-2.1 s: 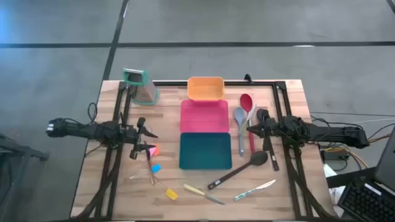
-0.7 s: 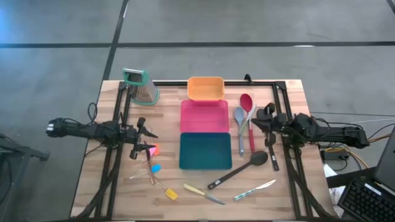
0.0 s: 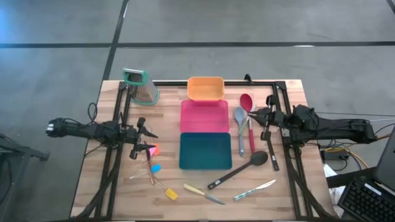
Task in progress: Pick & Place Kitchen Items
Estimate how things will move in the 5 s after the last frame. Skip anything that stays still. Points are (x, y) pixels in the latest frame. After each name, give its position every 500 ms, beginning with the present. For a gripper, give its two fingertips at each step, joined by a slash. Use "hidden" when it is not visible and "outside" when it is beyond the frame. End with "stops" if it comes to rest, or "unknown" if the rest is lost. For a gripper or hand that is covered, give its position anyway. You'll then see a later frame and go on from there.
green-handled knife: (248, 120) (248, 120) (248, 120) (248, 120) (248, 120) (248, 120) (250, 122) (251, 118) (243, 109) (227, 107) (211, 112)
black slotted spoon: (268, 136) (268, 136) (268, 136) (268, 136) (268, 136) (268, 136) (268, 136) (274, 147) stops
robot's right gripper: (247, 114)/(247, 112) (248, 123)/(248, 117) (247, 129)/(246, 120) (247, 132)/(245, 123) (244, 132)/(242, 124) (245, 130)/(243, 123) (243, 126)/(242, 123) (243, 119)/(243, 118) (232, 107)/(233, 106) (216, 107)/(216, 105) (203, 115)/(203, 114)

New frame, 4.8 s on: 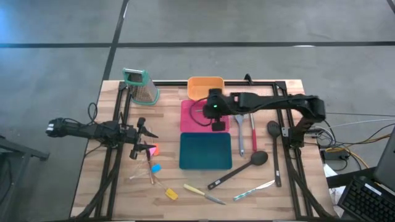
green-handled knife: (215, 110) (206, 116) (204, 118) (204, 122) stops
robot's right gripper: (206, 112)/(206, 110) (199, 120)/(199, 119) (196, 120)/(196, 119) (197, 123)/(197, 122) (197, 126)/(196, 123) (197, 125)/(196, 120) (201, 121)/(200, 114) (213, 126)/(213, 119) (233, 137)/(233, 133) (252, 127)/(253, 125) (257, 121)/(261, 118)

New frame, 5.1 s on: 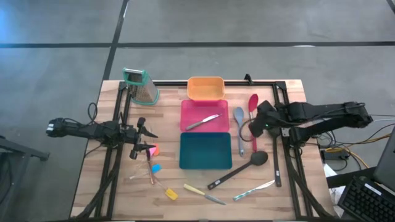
red serving spoon: (253, 120) (253, 120) (253, 120) (253, 119) (253, 113) (238, 108) (228, 116) (219, 126) (211, 137) (209, 146) (209, 151)
robot's right gripper: (254, 120)/(259, 116) (251, 123)/(259, 118) (249, 126)/(256, 123) (249, 126)/(253, 124) (251, 116)/(253, 116) (238, 114)/(239, 113) (225, 126)/(224, 124) (219, 127)/(219, 125) (217, 136)/(217, 134) (216, 142)/(216, 141) (215, 148)/(214, 146)

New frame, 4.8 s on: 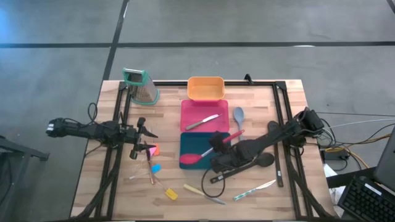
robot's right gripper: (214, 147)/(213, 146) (216, 150)/(215, 149) (217, 152)/(215, 149) (220, 151)/(217, 146) (226, 149)/(226, 142) (238, 146)/(238, 144) (241, 138)/(241, 137) (257, 133)/(257, 132) (264, 129)/(264, 129) stops

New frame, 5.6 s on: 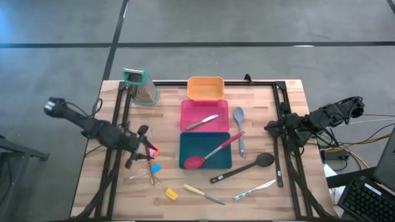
copper-coloured knife: (149, 163) (149, 163) (149, 163) (149, 163) (149, 163) (149, 163) (150, 163) (152, 161) (158, 157) (164, 154) (179, 137)
robot's left gripper: (160, 153)/(157, 160) (157, 161)/(154, 168) (150, 159)/(148, 165) (150, 161)/(147, 166) (150, 161)/(146, 167) (151, 162)/(147, 166) (154, 161)/(150, 165) (154, 161)/(152, 163) (153, 161)/(152, 162) (166, 150)/(166, 152) (196, 124)/(196, 126)

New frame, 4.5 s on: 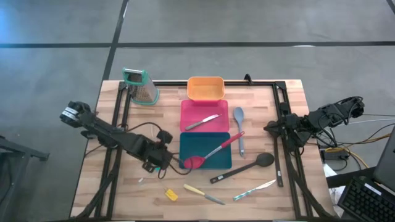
copper-coloured knife: (164, 154) (179, 137) (195, 121) (207, 108) (206, 111) (204, 115) stops
robot's left gripper: (166, 150)/(166, 152) (196, 124)/(196, 126) (204, 105)/(204, 107) (206, 108)/(207, 109) (205, 111)/(205, 113) (204, 114)/(204, 116) (206, 112)/(207, 115) (197, 109)/(198, 113) (187, 134)/(187, 139) (168, 168)/(168, 174) (171, 190)/(170, 197)

